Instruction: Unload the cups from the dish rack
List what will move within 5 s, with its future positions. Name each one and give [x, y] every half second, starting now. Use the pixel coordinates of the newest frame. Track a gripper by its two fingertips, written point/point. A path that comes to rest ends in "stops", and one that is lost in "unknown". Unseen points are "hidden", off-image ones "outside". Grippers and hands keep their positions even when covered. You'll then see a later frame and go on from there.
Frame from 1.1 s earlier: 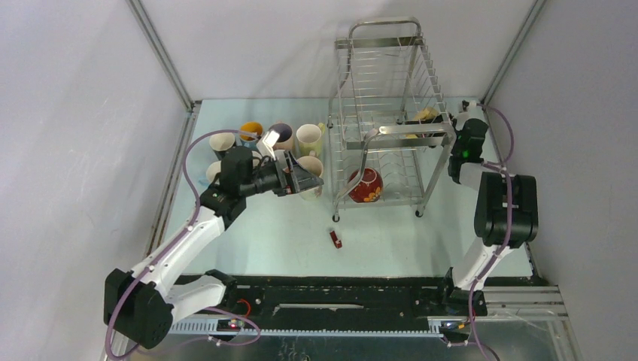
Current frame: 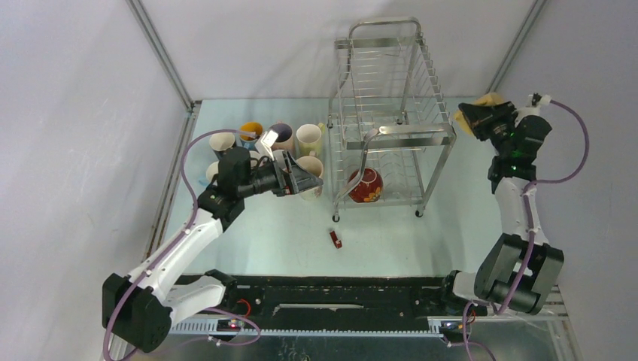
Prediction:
yellow mug: [478, 112] [503, 88] [498, 58] [426, 65] [355, 72] [325, 78] [318, 76] [314, 77] [306, 74] [298, 89] [285, 136]
robot's left gripper: [308, 184]/[322, 181] [308, 180]/[321, 178] [307, 153]/[317, 151] [308, 120]/[306, 108] [307, 103]/[296, 86] [303, 91]/[285, 75] [300, 84]/[281, 75] [300, 79]/[299, 78] [291, 73]/[291, 73] [287, 81]/[287, 81] [292, 134]/[292, 134]
robot's right gripper: [464, 105]/[464, 105] [485, 80]/[485, 80] [472, 55]/[472, 55] [404, 62]/[404, 62] [340, 90]/[340, 90] [312, 101]/[312, 101] [308, 98]/[308, 98] [307, 102]/[307, 102] [315, 111]/[307, 101] [336, 125]/[339, 110] [350, 134]/[363, 121]

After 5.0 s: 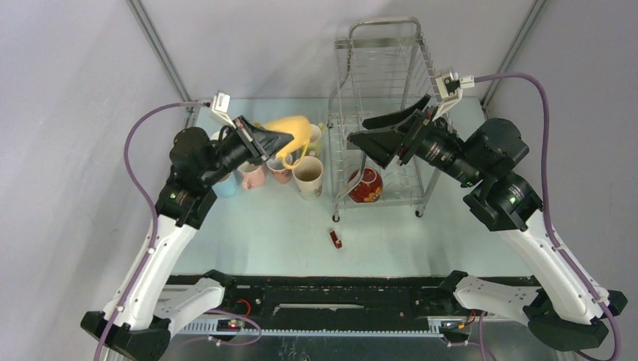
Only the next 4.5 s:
yellow mug: [285, 137] [271, 170] [266, 187] [270, 192] [274, 195] stops
robot's left gripper: [291, 135]/[291, 135] [271, 177]/[271, 177] [279, 190]/[279, 190] [284, 194]/[284, 194] [287, 198]/[287, 198] [283, 198]/[290, 199] [274, 191]/[293, 194] [271, 168]/[298, 174] [254, 147]/[281, 154] [245, 145]/[273, 152]
robot's right gripper: [350, 134]/[363, 121] [365, 142]/[385, 129] [386, 146]/[405, 130] [386, 149]/[405, 133] [386, 152]/[405, 136] [385, 152]/[404, 137] [381, 151]/[400, 137] [376, 149]/[395, 135] stops

